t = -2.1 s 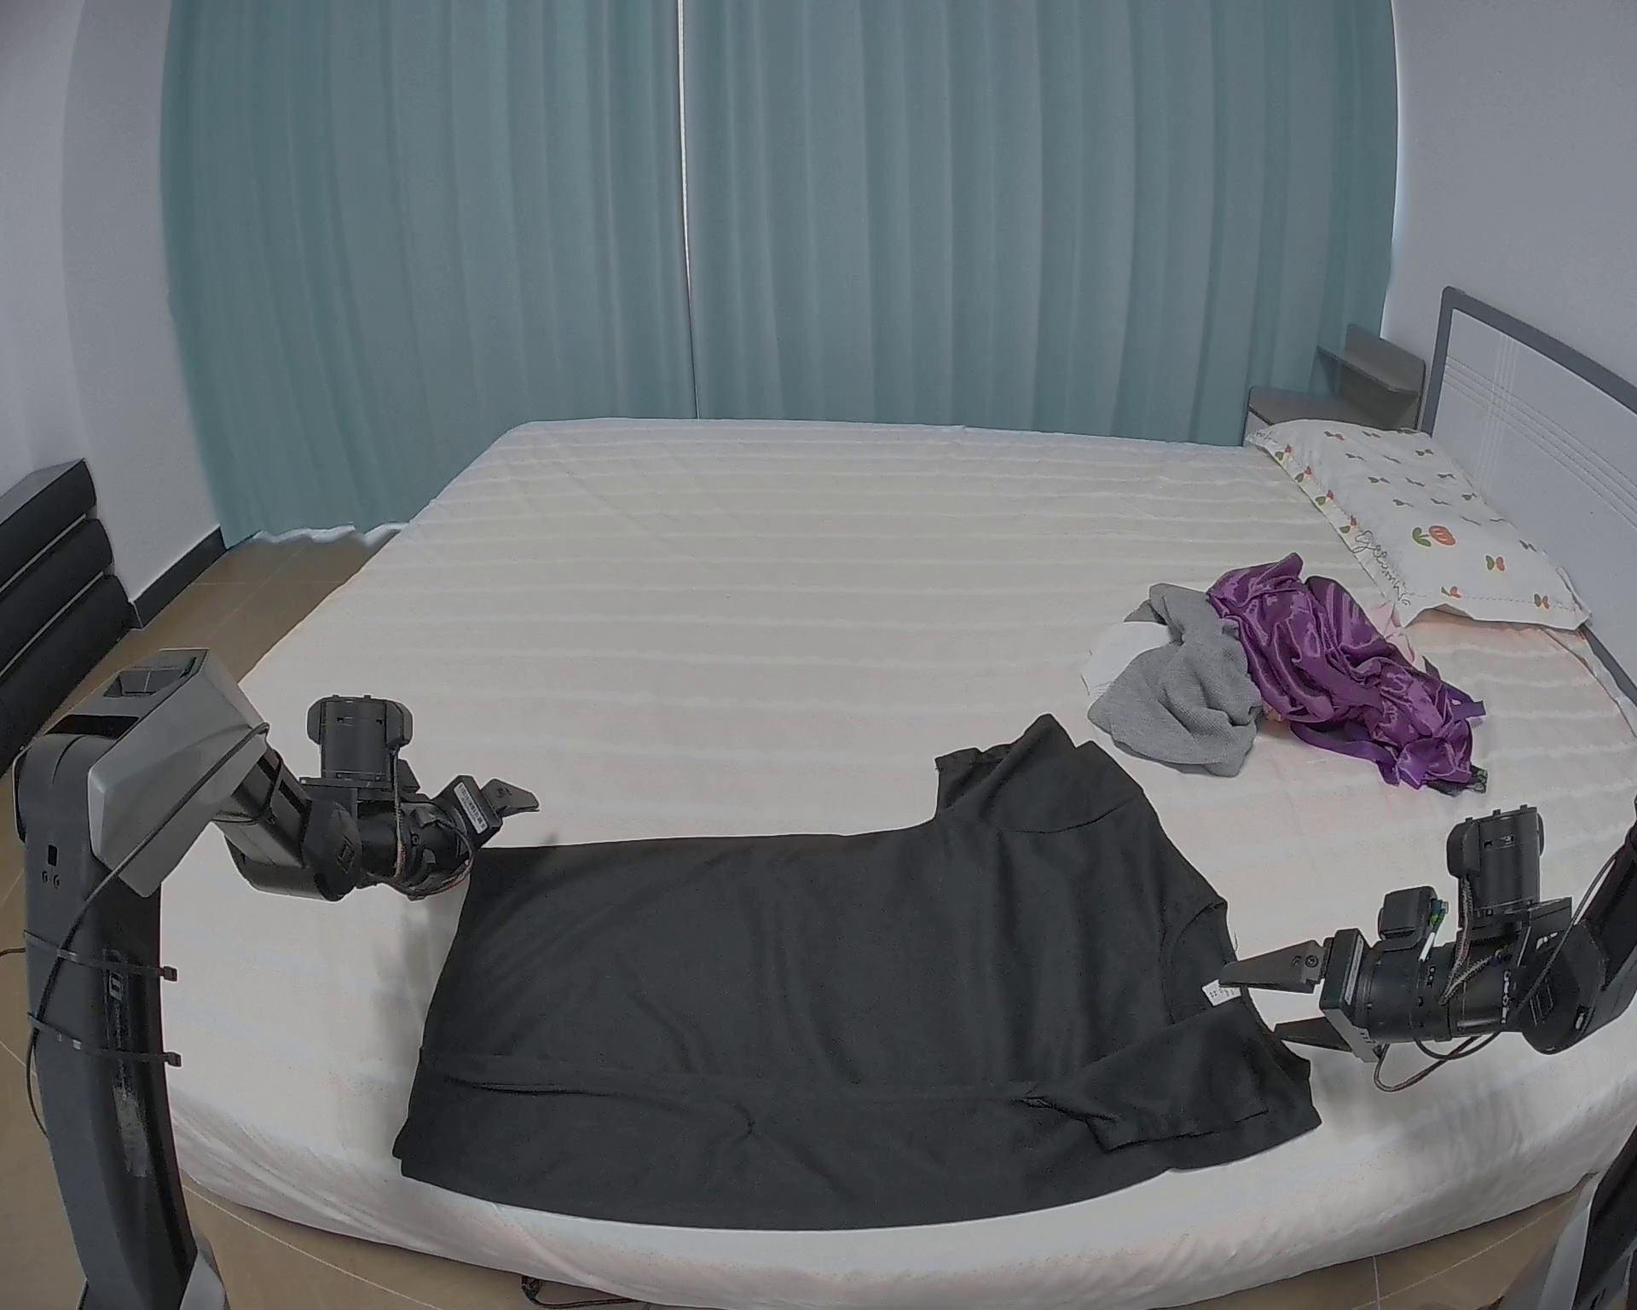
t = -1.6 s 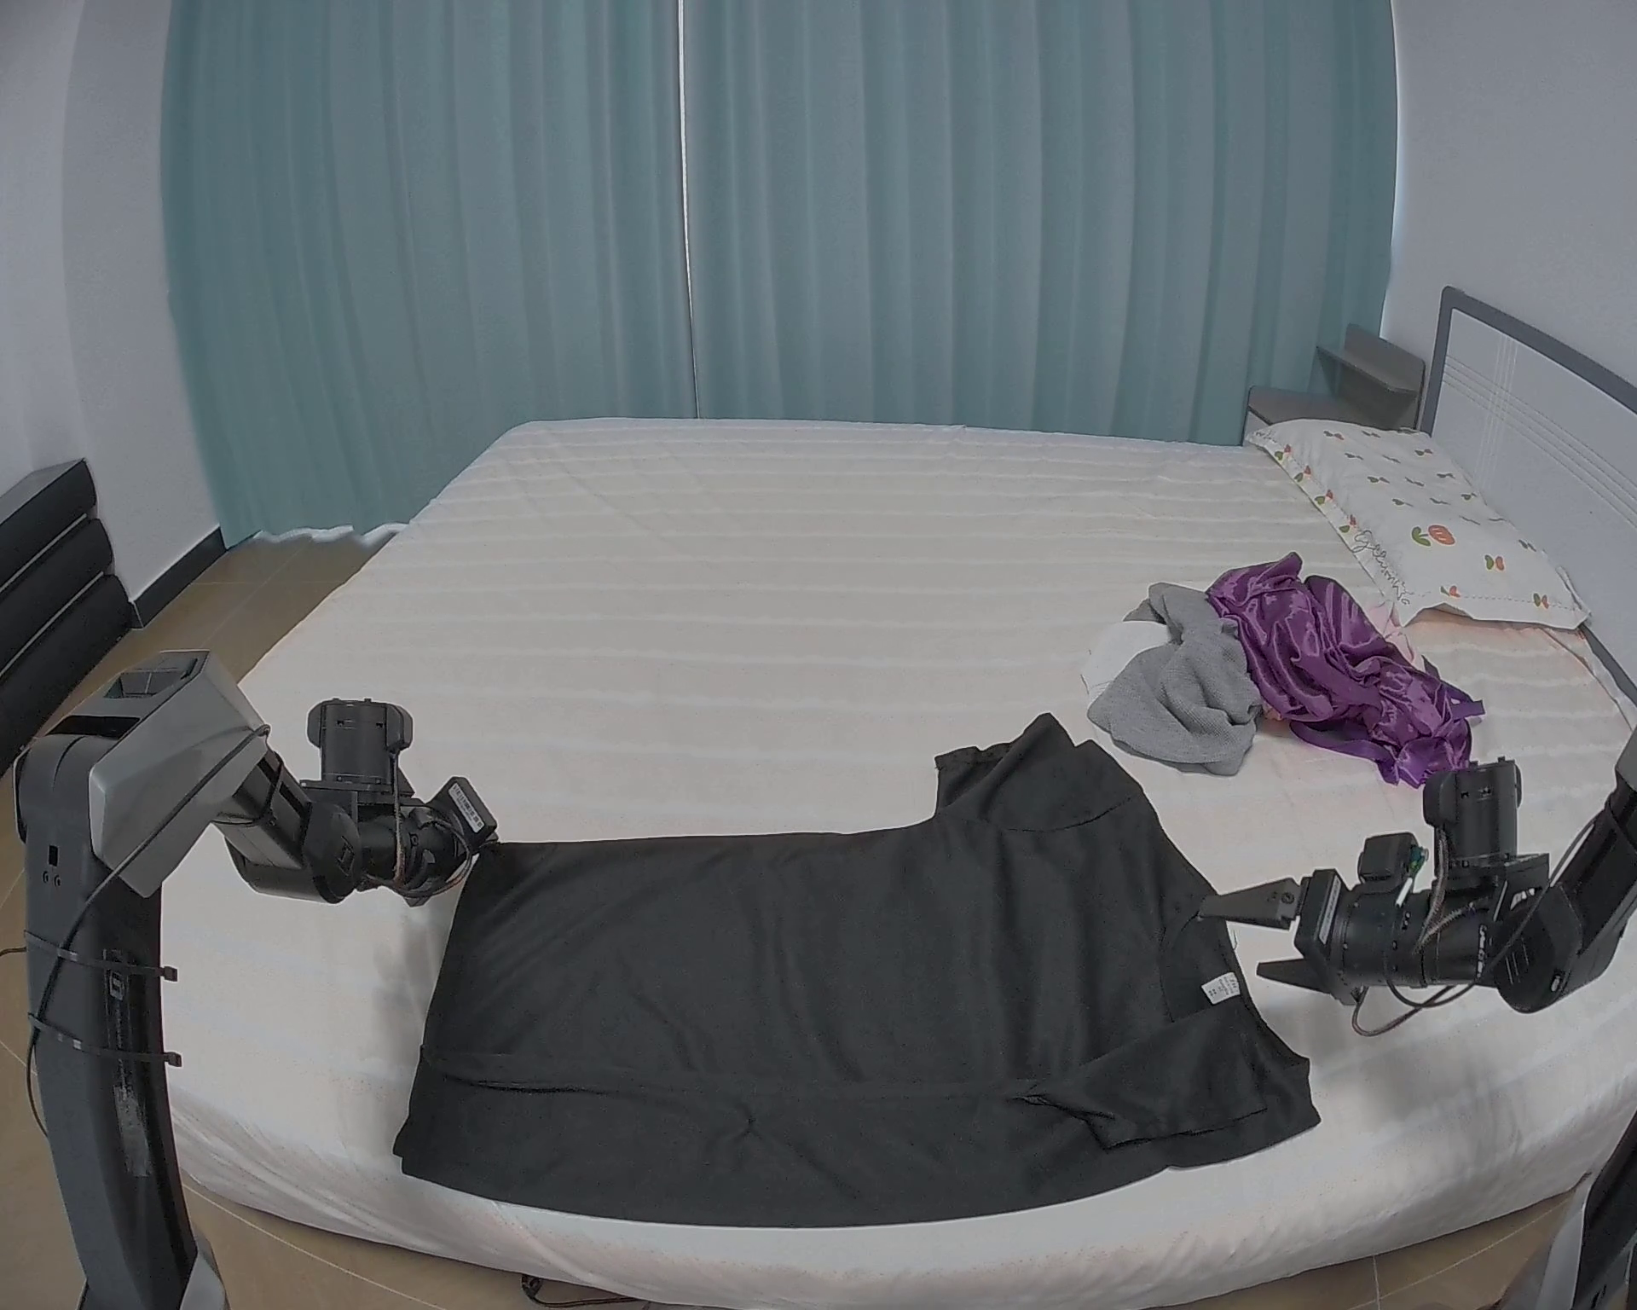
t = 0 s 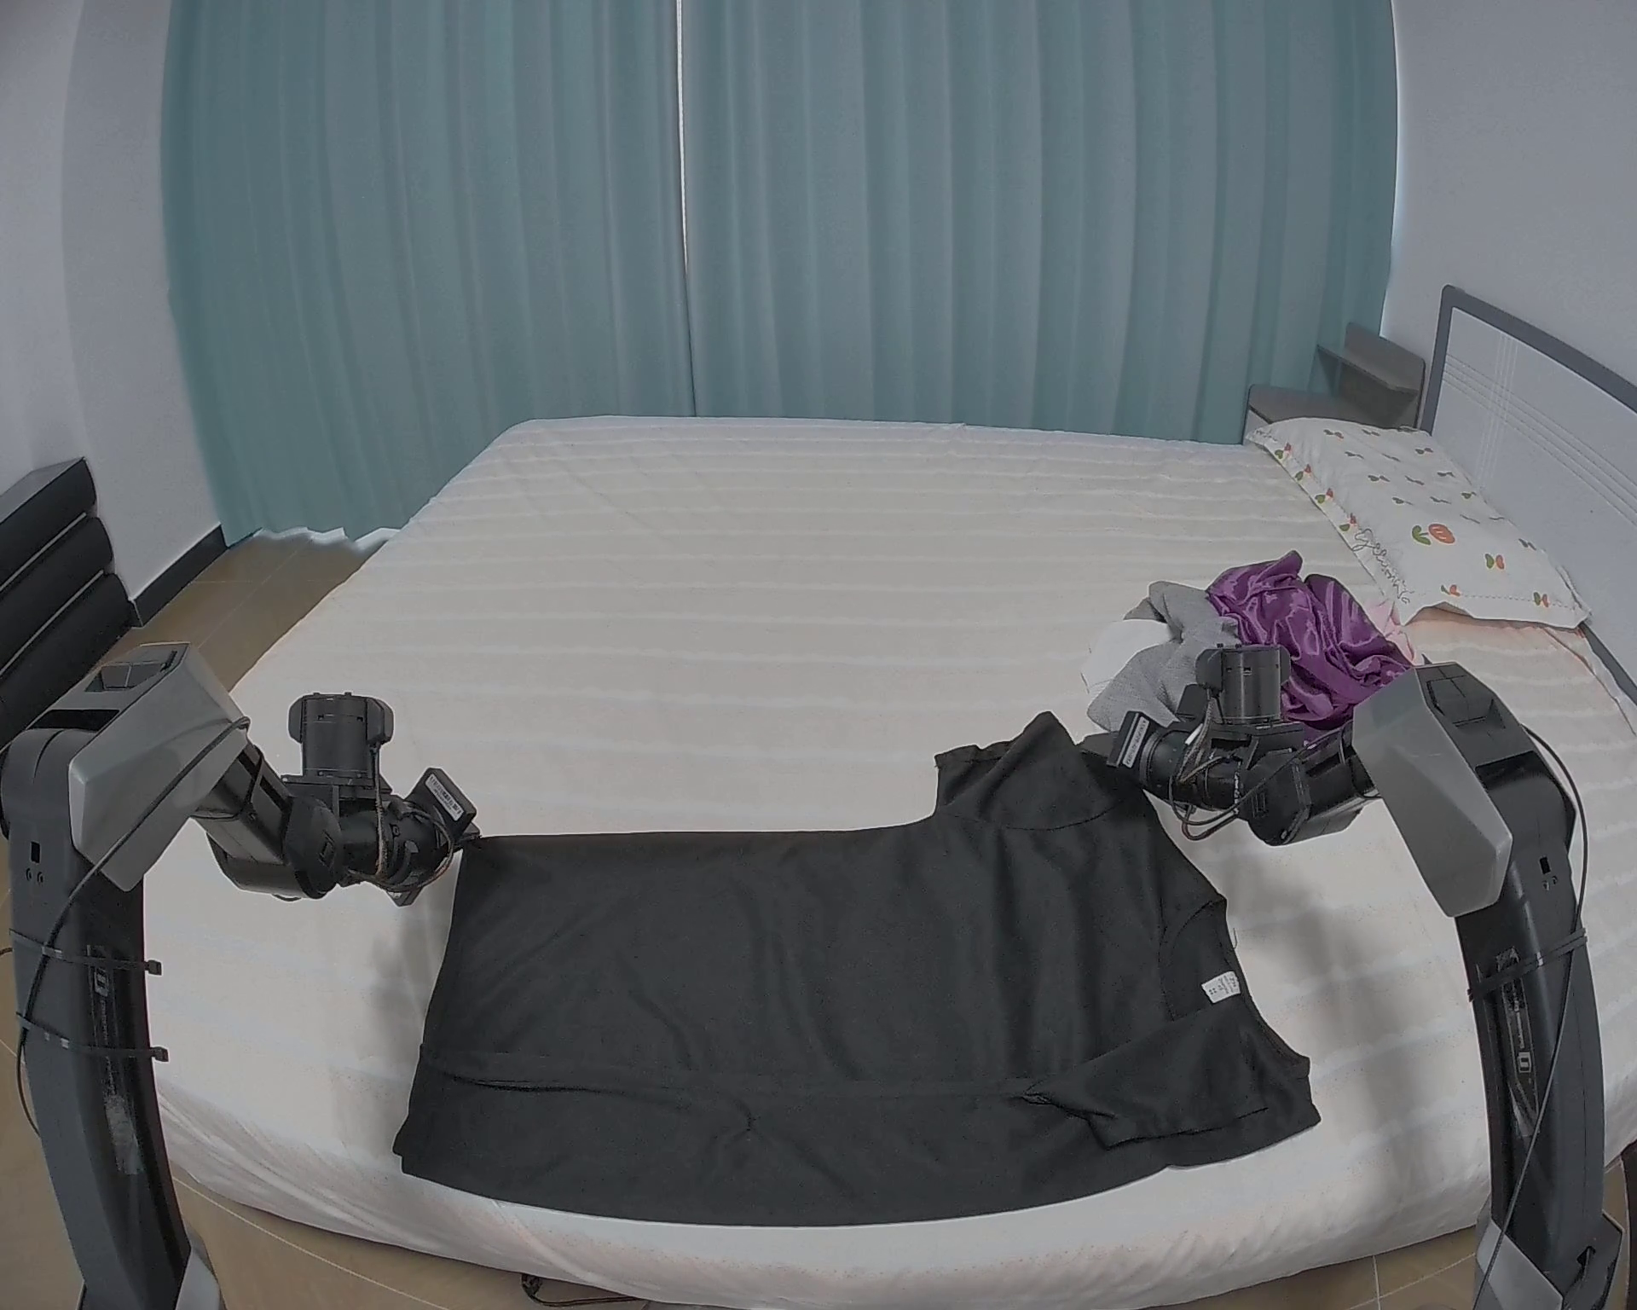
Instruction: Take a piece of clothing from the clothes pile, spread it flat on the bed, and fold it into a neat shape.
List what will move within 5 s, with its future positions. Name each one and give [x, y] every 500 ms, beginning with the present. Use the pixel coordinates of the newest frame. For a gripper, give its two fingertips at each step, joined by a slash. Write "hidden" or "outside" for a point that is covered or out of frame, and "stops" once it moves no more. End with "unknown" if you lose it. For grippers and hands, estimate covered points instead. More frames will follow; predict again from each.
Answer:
black T-shirt: [867, 995] [867, 993] [857, 985] [857, 986] [857, 982] [856, 995] [854, 1009] [853, 1015] [849, 993] [850, 998] [852, 1026]
robot's left gripper: [469, 834]/[473, 830] [467, 826]/[470, 821] [454, 804]/[457, 799] [451, 803]/[455, 798] [448, 799]/[451, 794] [444, 807]/[448, 802] [437, 826]/[440, 821] [429, 843]/[433, 838] [429, 784]/[432, 779] [434, 808]/[438, 804] [419, 919]/[423, 915]
robot's right gripper: [1088, 747]/[1118, 766] [1118, 747]/[1122, 749] [1141, 720]/[1144, 723] [1150, 736]/[1153, 738] [1167, 723]/[1170, 726] [1169, 747]/[1172, 750] [1184, 781]/[1188, 783] [1194, 790]/[1197, 793] [1203, 750]/[1206, 754] [1204, 774]/[1207, 777] [1232, 867]/[1236, 870]

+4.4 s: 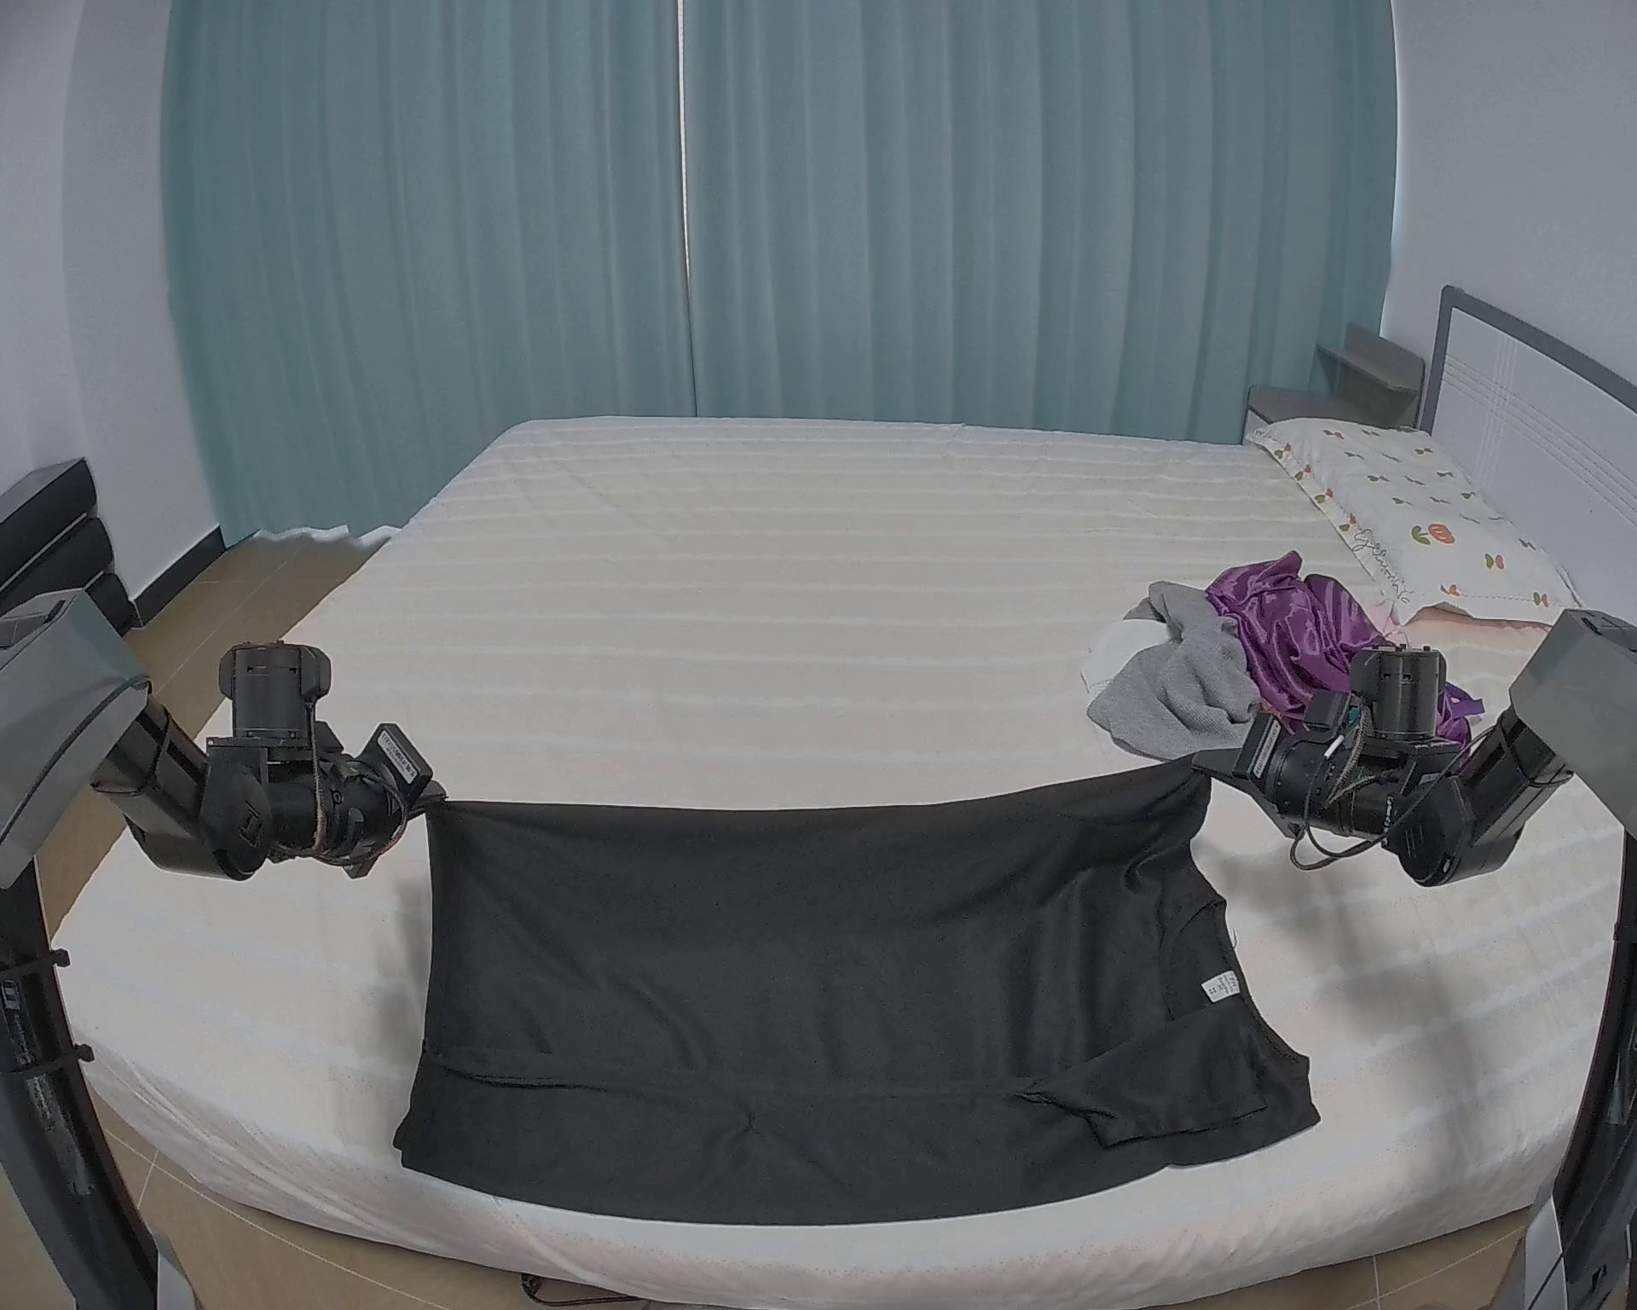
black T-shirt: [849, 993] [851, 1020] [853, 1048] [854, 1064] stops
robot's left gripper: [435, 795]/[438, 790] [419, 895]/[424, 891] [416, 971]/[421, 967] [408, 1022]/[445, 995] [397, 961]/[468, 894] [451, 952]/[490, 916] [447, 920]/[451, 916] [447, 924]/[451, 920] [434, 938]/[464, 901] [409, 950]/[462, 867] [405, 948]/[458, 864]
robot's right gripper: [1200, 762]/[1203, 765] [1230, 843]/[1233, 846] [1244, 945]/[1247, 947] [1230, 981]/[1247, 989] [1216, 878]/[1270, 928] [1197, 883]/[1252, 933] [1183, 857]/[1233, 915] [1210, 873]/[1213, 878] [1214, 865]/[1229, 884] [1160, 816]/[1206, 873] [1151, 902]/[1169, 919]

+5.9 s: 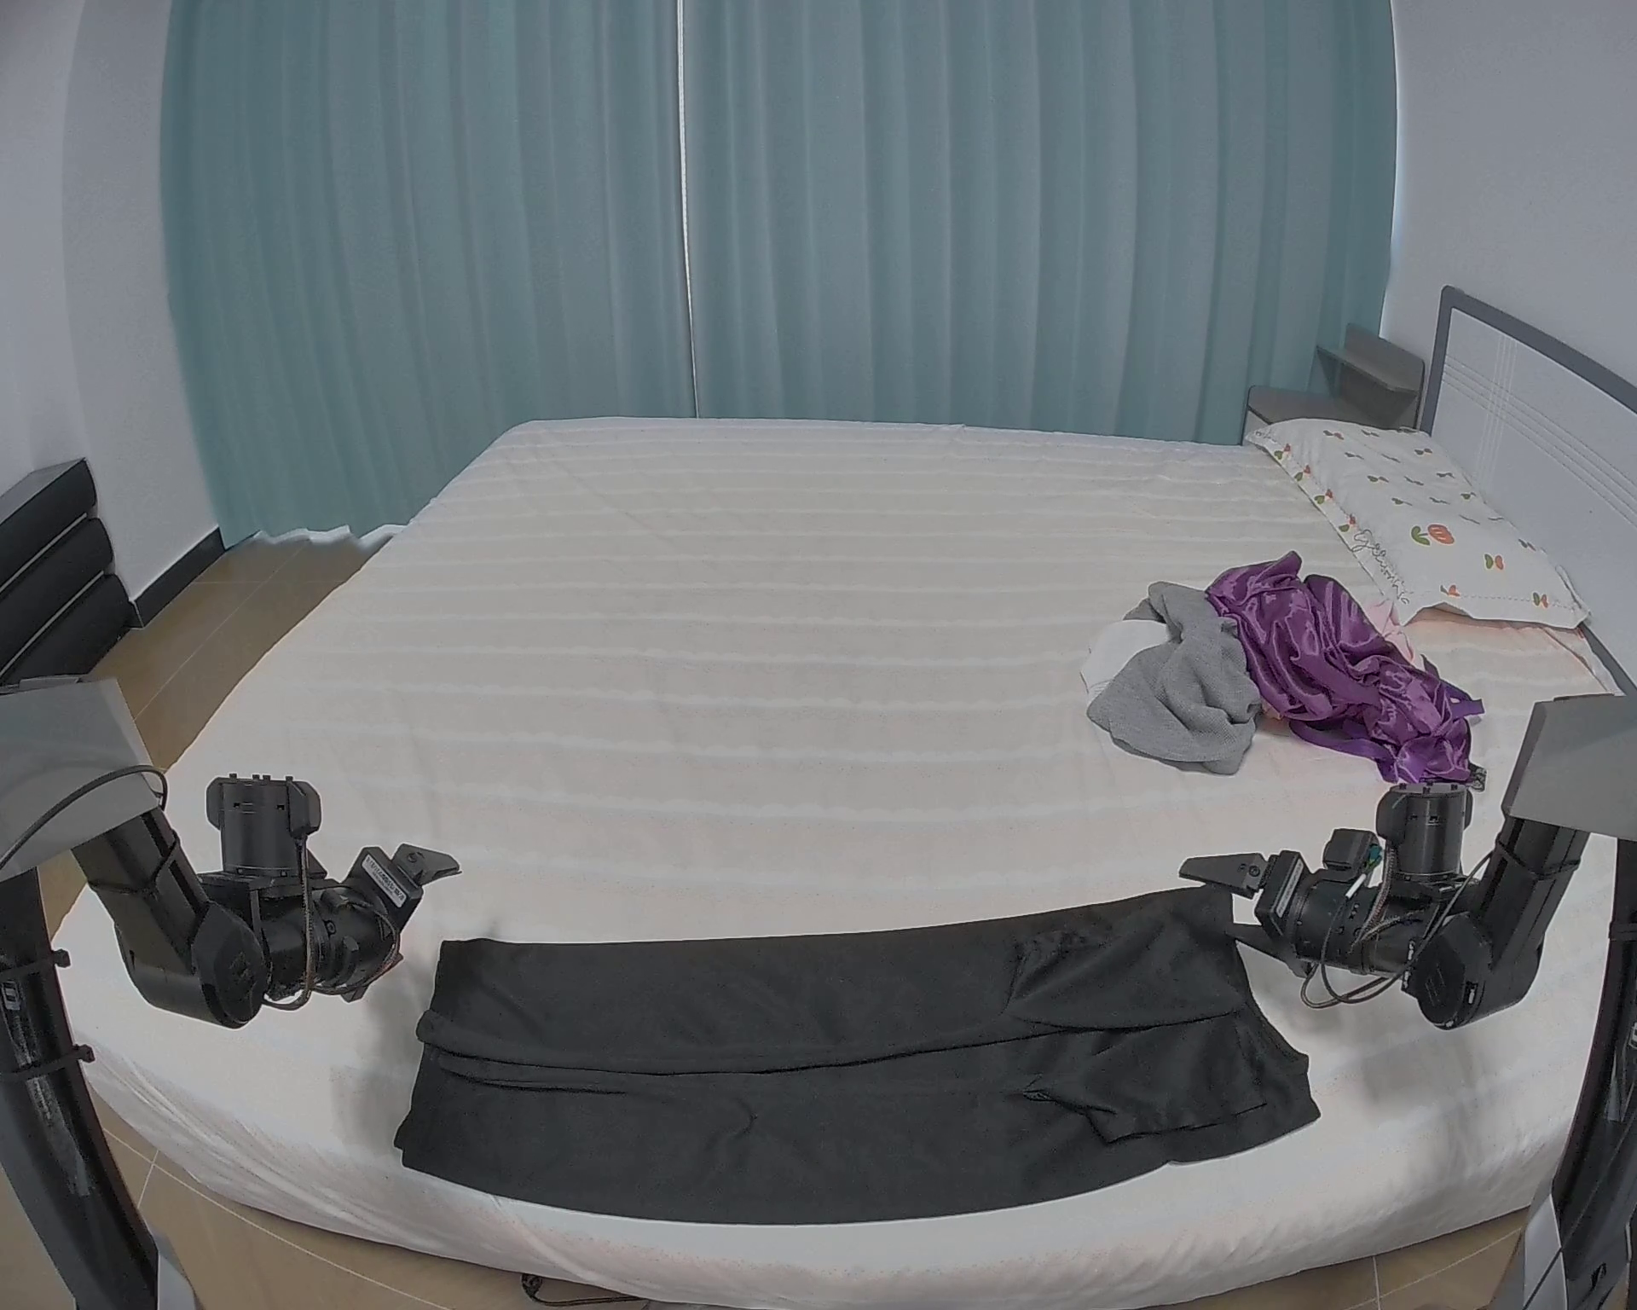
black T-shirt: [857, 1062] [858, 1051] [859, 1040] [859, 1036] [859, 1036] [859, 1036] [859, 1036] [859, 1031] [859, 1000] [854, 998] [816, 1000]
robot's left gripper: [397, 949]/[451, 864] [399, 951]/[454, 866] [417, 988]/[496, 934] [431, 1011]/[519, 976] [454, 1019]/[505, 1002] [468, 1007]/[476, 1004] [467, 996]/[475, 993] [470, 997]/[477, 993] [477, 970]/[484, 966] [501, 934]/[509, 930] [571, 893]/[580, 889]
robot's right gripper: [1186, 869]/[1231, 928] [1222, 858]/[1256, 933] [1220, 880]/[1255, 955] [1217, 890]/[1252, 965] [1217, 892]/[1251, 966] [1228, 891]/[1260, 967] [1266, 860]/[1295, 938] stops

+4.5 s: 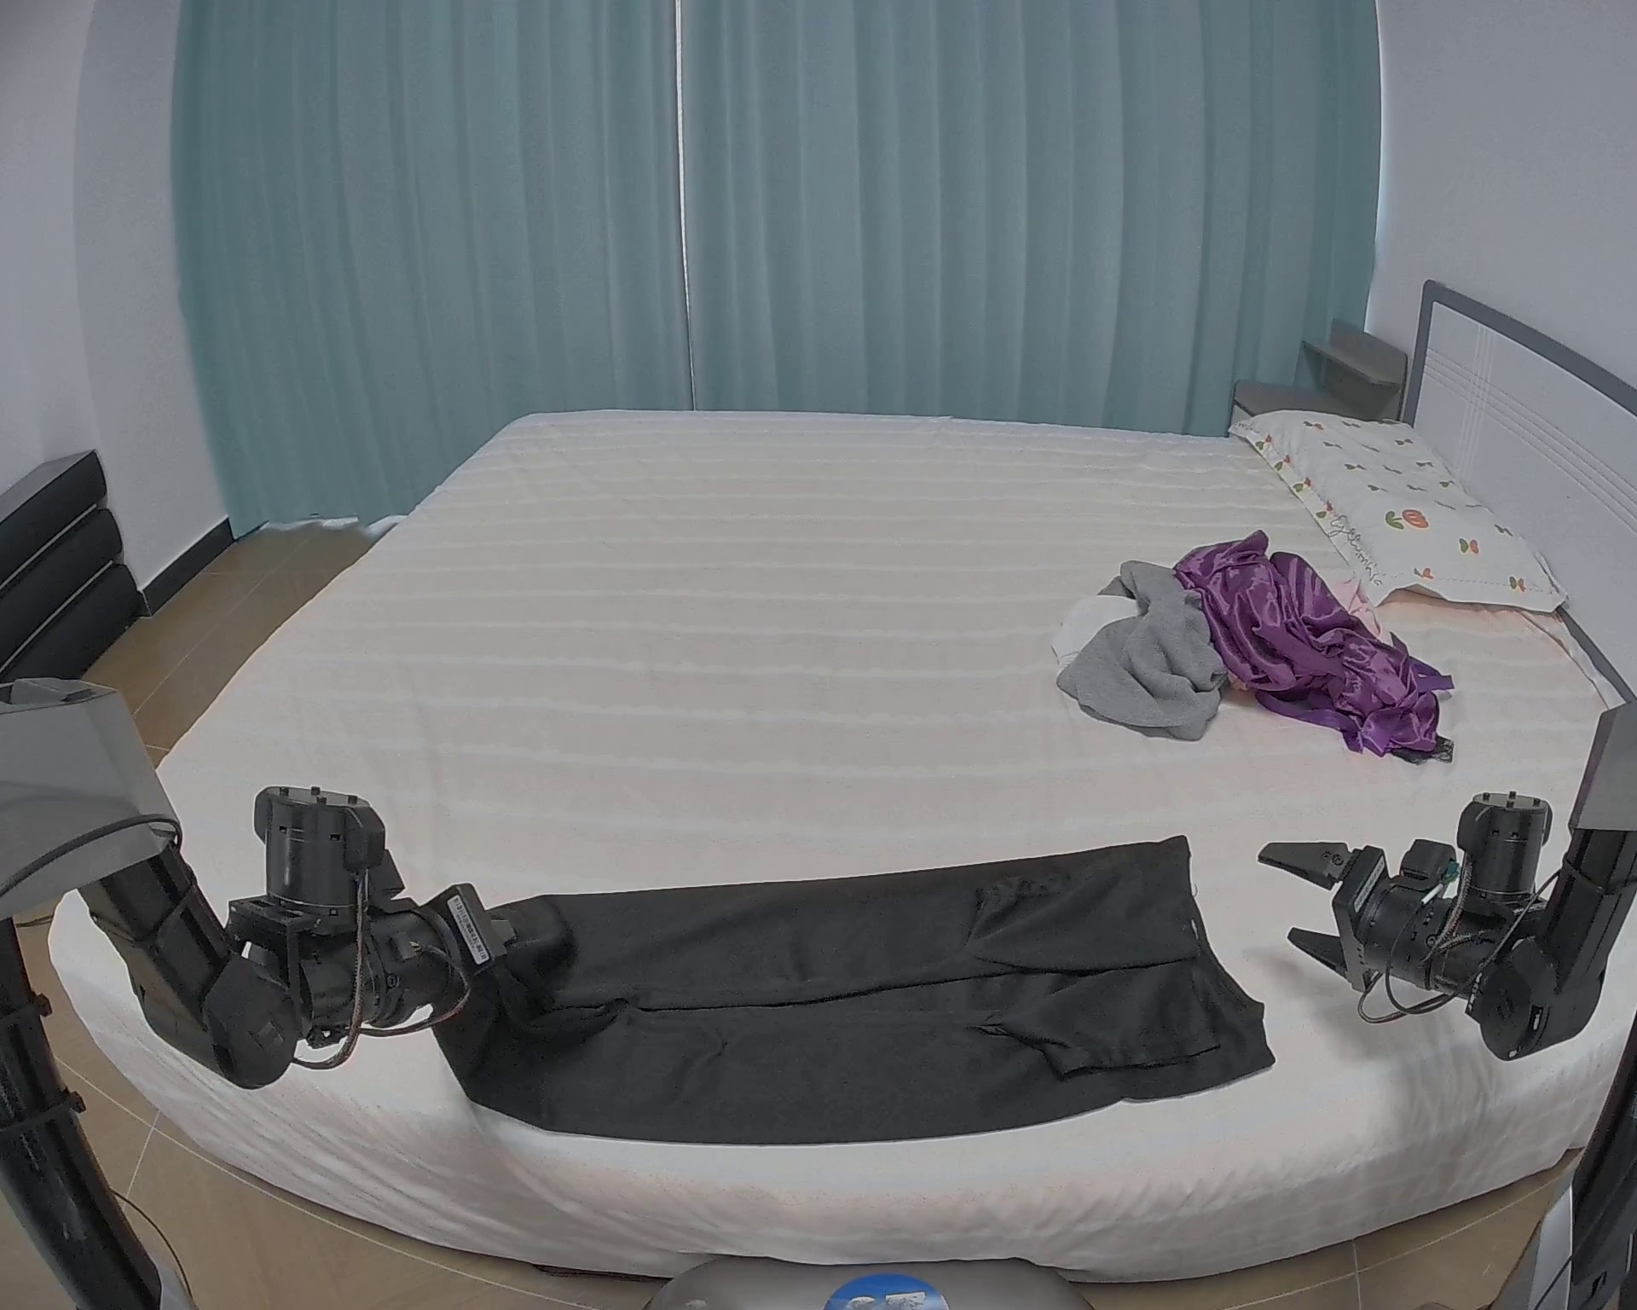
black T-shirt: [854, 998] [816, 1000] [754, 998] [701, 1003] [693, 1007] [686, 1011] [678, 1016] [678, 1016] [725, 1018] [815, 1023] [914, 1030]
robot's left gripper: [501, 934]/[509, 930] [571, 893]/[580, 889] [704, 889]/[715, 886] [749, 867]/[759, 864] [747, 874]/[757, 871] [739, 871]/[748, 866] [697, 913]/[805, 847] [574, 960]/[653, 863] [525, 991]/[585, 885] [521, 996]/[578, 892] [530, 1003]/[587, 902]
robot's right gripper: [1267, 855]/[1295, 933] [1265, 860]/[1293, 939] [1257, 868]/[1286, 946] [1250, 872]/[1280, 949] [1249, 873]/[1279, 950] [1249, 875]/[1279, 952] [1248, 878]/[1278, 955] [1241, 884]/[1272, 961] [1225, 901]/[1259, 976] [1198, 917]/[1236, 989] [1166, 935]/[1210, 1000]

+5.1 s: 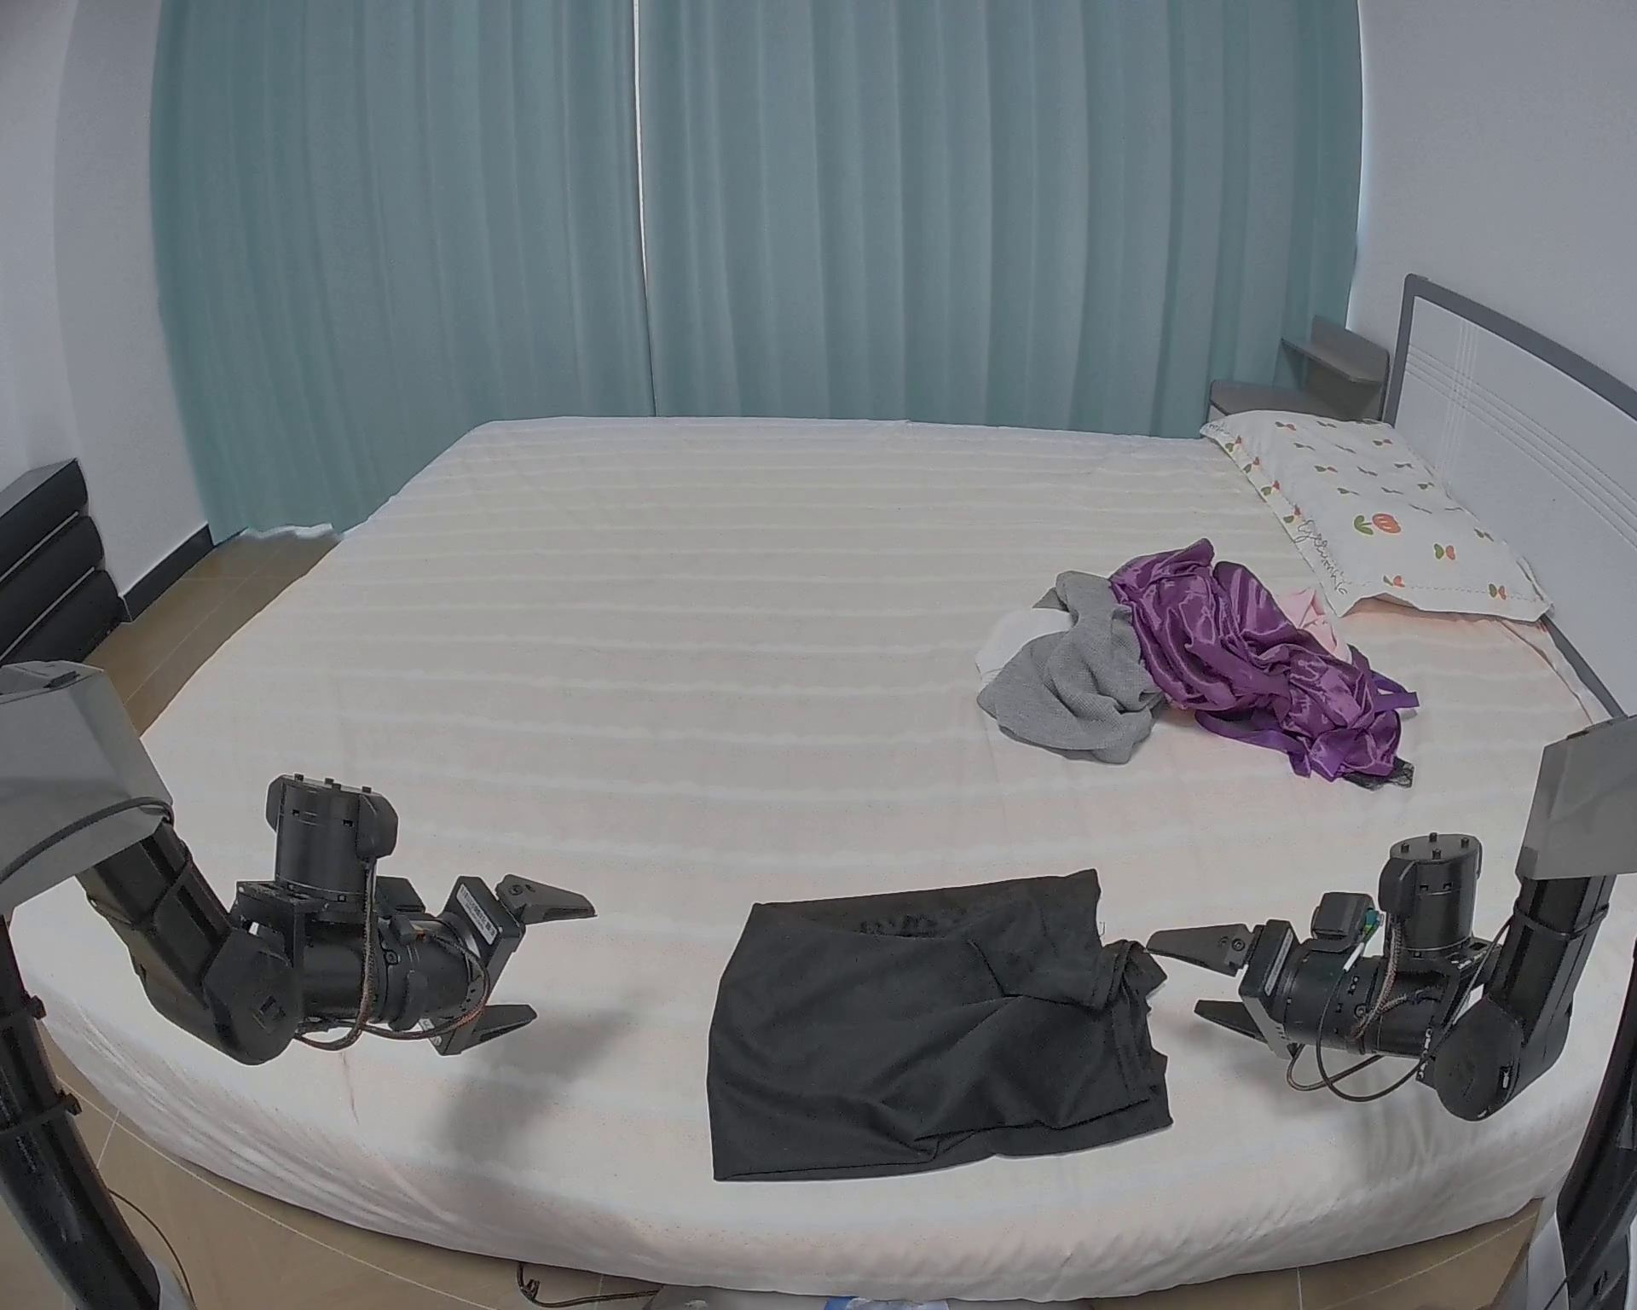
robot's left gripper: [532, 1007]/[589, 907] [532, 1016]/[590, 918] [532, 1019]/[589, 921] [531, 1022]/[589, 924] [531, 1022]/[589, 924] [530, 1024]/[589, 927] [530, 1023]/[588, 926] [538, 976]/[597, 879] [639, 931]/[708, 843] [704, 940]/[792, 874] [749, 933]/[809, 896]
robot's right gripper: [1154, 943]/[1202, 1006] [1105, 1008]/[1166, 1051] [1132, 1059]/[1139, 1062] [1172, 1075]/[1176, 1077] [1128, 989]/[1195, 1024] [1023, 996]/[1096, 1040] [1017, 882]/[1085, 941] [1078, 857]/[1138, 914] [1093, 903]/[1101, 909] [1137, 877]/[1141, 880] [1136, 880]/[1140, 883]

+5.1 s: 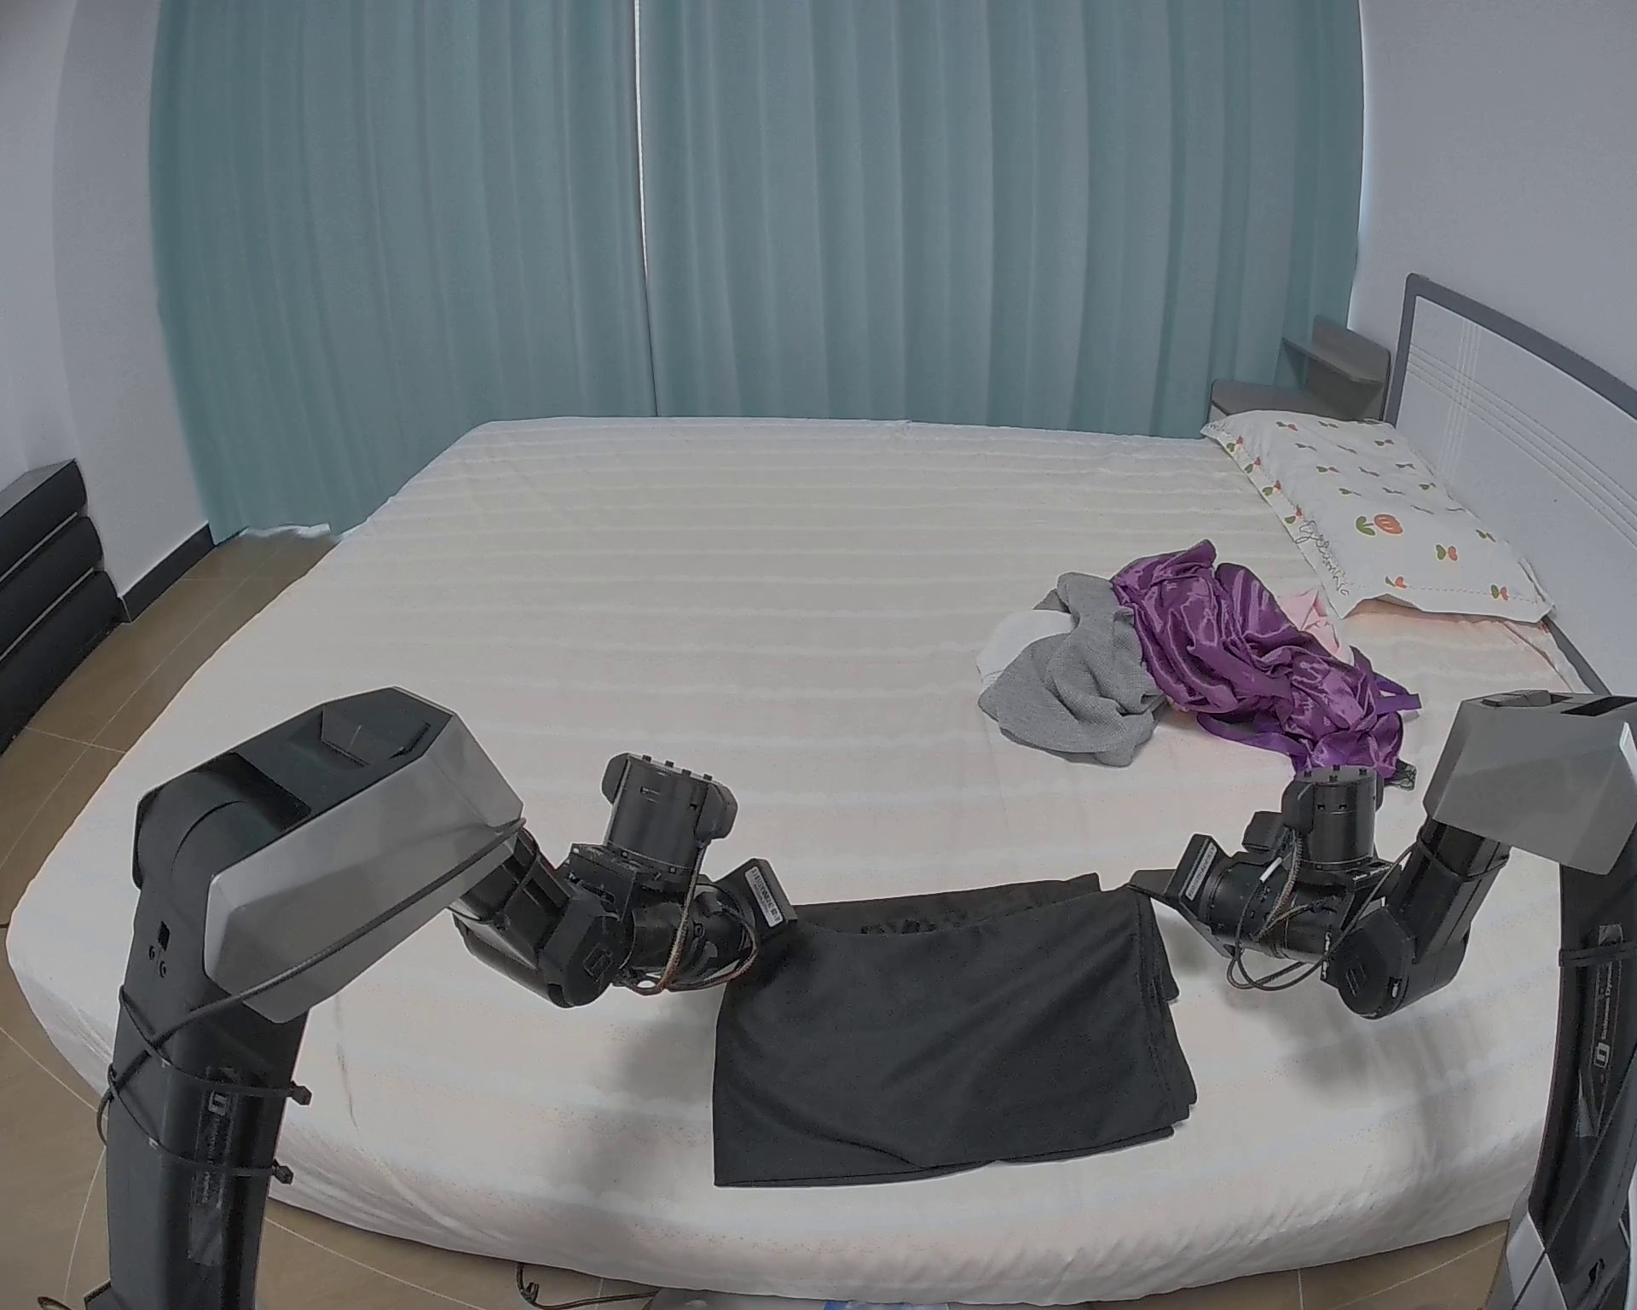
black T-shirt: [949, 1031] [944, 1026] [939, 1029] [939, 1029] [939, 1030] [939, 1031] [939, 1029] [924, 1019] [900, 1004] [877, 1001] [855, 1007]
robot's left gripper: [762, 926]/[785, 912] [728, 922]/[733, 918] [689, 944]/[762, 896] [630, 1015]/[712, 937] [594, 1026]/[668, 939] [588, 1036]/[663, 950] [584, 1047]/[660, 962] [586, 1046]/[661, 961] [595, 1011]/[667, 922] [606, 981]/[686, 903] [585, 994]/[673, 931]
robot's right gripper: [1135, 881]/[1138, 884] [1128, 857]/[1131, 860] [1098, 865]/[1133, 898] [1129, 969]/[1189, 1012] [1168, 1070]/[1176, 1072] [1175, 1088]/[1189, 1092] [1176, 997]/[1230, 1040] [1190, 954]/[1233, 1010] stops

